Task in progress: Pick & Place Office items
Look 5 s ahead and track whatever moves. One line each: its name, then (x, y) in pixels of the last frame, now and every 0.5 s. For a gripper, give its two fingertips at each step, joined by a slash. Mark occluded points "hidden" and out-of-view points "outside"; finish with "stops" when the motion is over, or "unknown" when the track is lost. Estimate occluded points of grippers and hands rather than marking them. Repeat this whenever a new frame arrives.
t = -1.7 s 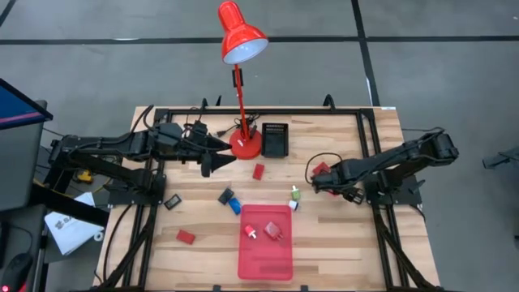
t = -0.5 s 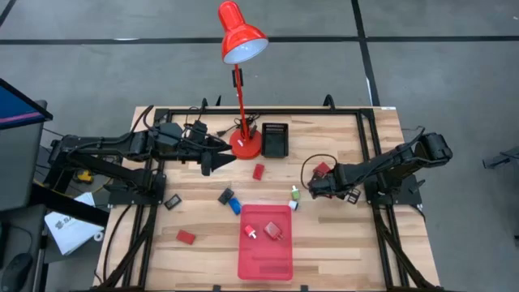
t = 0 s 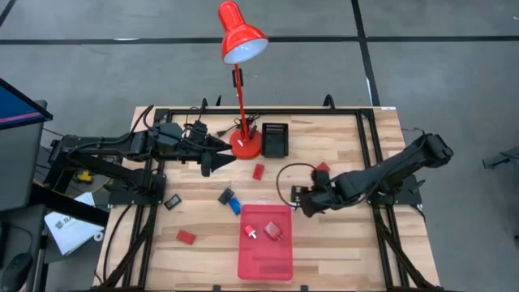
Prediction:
small red charger: (318, 208) (296, 213) (271, 221) hidden hidden hidden hidden (269, 215) stops
robot's left gripper: (233, 147)/(237, 158) (227, 155)/(228, 169) (205, 147)/(206, 162) (201, 151)/(203, 165) (202, 154)/(202, 168) (201, 151)/(203, 165) (198, 145)/(203, 158) (200, 144)/(207, 157) (205, 145)/(211, 157) (218, 150)/(225, 162) (216, 150)/(223, 162)
robot's right gripper: (299, 196)/(306, 196) (279, 210)/(283, 204) (270, 224)/(272, 216) (266, 233)/(268, 225) (264, 220)/(268, 210) (268, 196)/(276, 186) (319, 169)/(331, 168) (321, 158)/(333, 153) (327, 167)/(328, 155) (327, 169)/(320, 158) (327, 174)/(322, 161)

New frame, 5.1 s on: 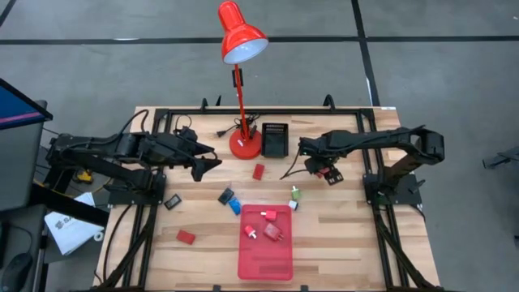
large red charger: (321, 170) hidden hidden hidden (297, 200) (278, 216) (266, 217) (255, 219) stops
robot's right gripper: (326, 173)/(320, 159) (326, 178)/(318, 163) (329, 180)/(323, 167) (320, 182)/(318, 173) (296, 210)/(295, 199) (270, 231)/(269, 219) (266, 229)/(269, 215) (288, 192)/(300, 185) (291, 194)/(304, 189) (291, 197)/(303, 192) (293, 193)/(299, 190)

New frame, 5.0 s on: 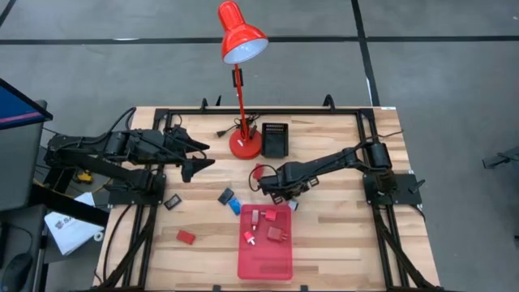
green charger: (295, 193) hidden hidden hidden hidden hidden hidden hidden (263, 262) stops
robot's right gripper: (293, 193)/(299, 190) (293, 182)/(299, 180) (278, 223)/(281, 219) (270, 251)/(273, 246) (271, 248)/(275, 243) (268, 251)/(271, 246) (268, 255)/(272, 249) (264, 255)/(269, 249) (267, 247)/(274, 239) (301, 205)/(306, 195) (302, 203)/(303, 194)

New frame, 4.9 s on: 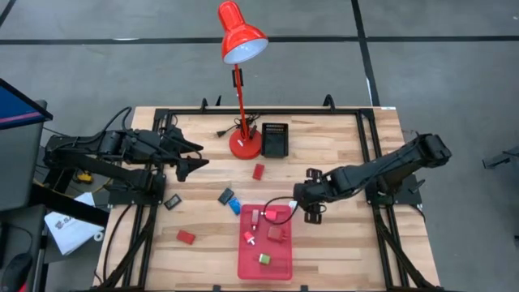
white charger: (294, 205) hidden hidden hidden hidden hidden hidden hidden hidden hidden (262, 248)
robot's right gripper: (302, 203)/(303, 193) (298, 211)/(299, 199) (294, 211)/(295, 199) (293, 213)/(293, 201) (297, 201)/(298, 195) (294, 182)/(296, 177) (280, 212)/(282, 207) (266, 241)/(268, 235) (265, 248)/(268, 242) (265, 250)/(269, 243) (261, 248)/(267, 239)

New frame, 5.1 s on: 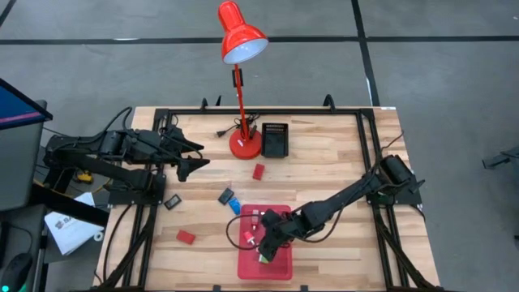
red rectangular block: (259, 171) (259, 171) hidden hidden hidden (259, 171) (259, 171) hidden hidden (256, 157) (268, 142)
robot's left gripper: (205, 147)/(210, 161) (212, 165)/(219, 176) (225, 162)/(235, 172) (244, 159)/(257, 167) (249, 167)/(262, 175) (249, 168)/(262, 175) (253, 171)/(266, 178) (253, 172)/(260, 176) (253, 167)/(260, 170) (249, 164)/(256, 168) (266, 149)/(272, 152)
robot's right gripper: (260, 244)/(267, 235) (277, 182)/(288, 176) (289, 166)/(300, 160) (300, 162)/(310, 156) (314, 154)/(323, 148) stops

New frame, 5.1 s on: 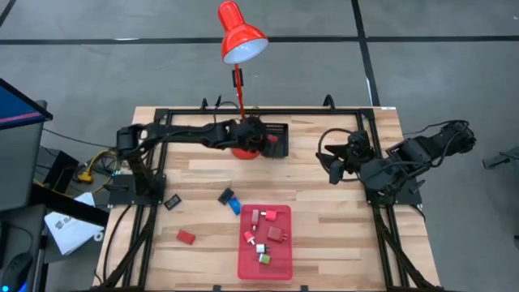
robot's left gripper: (267, 145)/(273, 147) (270, 142)/(276, 144) (275, 135)/(281, 137) (266, 135)/(274, 138) (228, 161)/(235, 168) (210, 197)/(220, 205) (213, 196)/(224, 206) (214, 196)/(225, 205) (220, 194)/(230, 203) (218, 194)/(228, 202) (221, 197)/(227, 202)

